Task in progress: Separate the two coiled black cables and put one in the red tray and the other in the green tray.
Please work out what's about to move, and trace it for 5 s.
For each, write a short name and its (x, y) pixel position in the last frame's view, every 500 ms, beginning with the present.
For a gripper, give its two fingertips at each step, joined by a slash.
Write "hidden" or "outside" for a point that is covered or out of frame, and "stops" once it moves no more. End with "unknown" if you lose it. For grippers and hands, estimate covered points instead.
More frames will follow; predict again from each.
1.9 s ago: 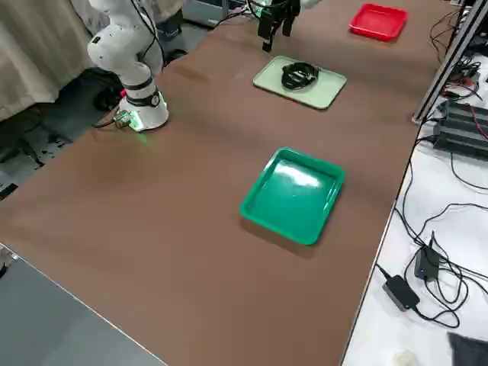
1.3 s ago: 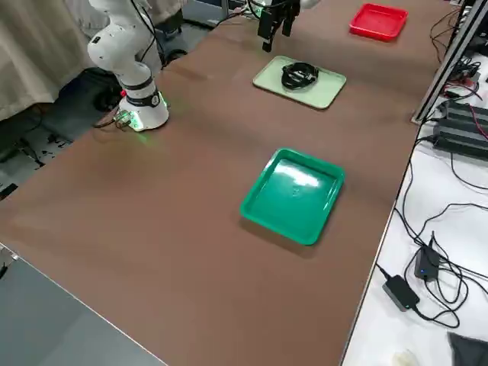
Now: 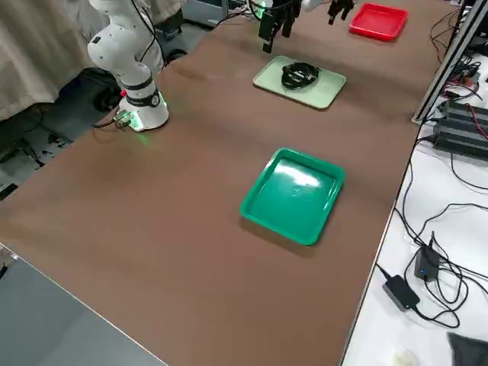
left gripper: (268, 52)/(286, 37) (268, 53)/(286, 38) (268, 54)/(286, 39) (268, 54)/(286, 39) (268, 54)/(286, 39) (268, 55)/(286, 39) (269, 55)/(287, 39) (271, 54)/(289, 37) (277, 52)/(293, 37) (280, 57)/(298, 41) (283, 62)/(303, 47)
right gripper: (330, 24)/(343, 19) (321, 43)/(334, 38) (312, 62)/(325, 58) (309, 71)/(321, 67) (308, 72)/(319, 69) (308, 72)/(317, 70) (308, 73)/(316, 72) (308, 74)/(314, 73) (311, 70)/(316, 69) (311, 58)/(316, 57) (311, 44)/(316, 43)

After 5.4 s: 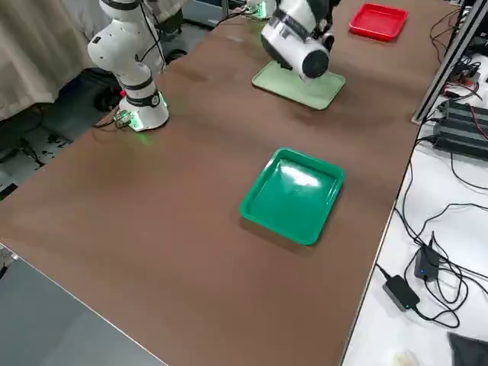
coiled black cable: hidden hidden (304, 5) (305, 5) hidden hidden hidden hidden hidden hidden (374, 0)
left gripper: (286, 67)/(307, 52) (288, 75)/(308, 61) (290, 78)/(308, 67) (290, 76)/(307, 66) (291, 74)/(306, 65) (292, 72)/(306, 64) (293, 70)/(306, 63) (293, 71)/(306, 64) (291, 101)/(304, 94) (288, 138)/(302, 132) (285, 176)/(299, 170)
right gripper: (311, 33)/(316, 32) (311, 20)/(316, 20) (310, 13)/(316, 12) (311, 14)/(316, 13) (311, 13)/(317, 12) (312, 12)/(317, 12) (312, 11)/(317, 11) (314, 10)/(320, 9) outside outside outside

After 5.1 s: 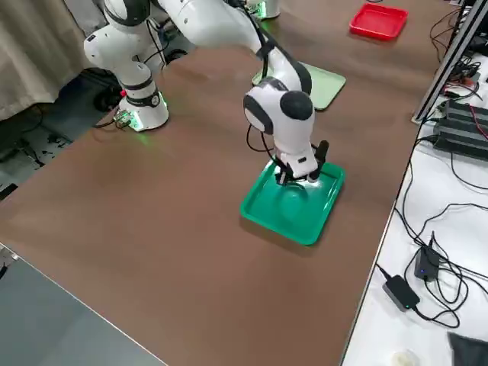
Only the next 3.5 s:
coiled black cable: (374, 0) (376, 3) (379, 11) (382, 20) stops
coiled black cable: (295, 167) (293, 180) (293, 187) stops
left gripper: (284, 183)/(299, 178) (282, 200)/(300, 192) (289, 198)/(311, 187) (297, 181)/(324, 165) (304, 115)/(334, 93) (298, 73)/(323, 53) (288, 47)/(310, 28) (280, 45)/(300, 26)

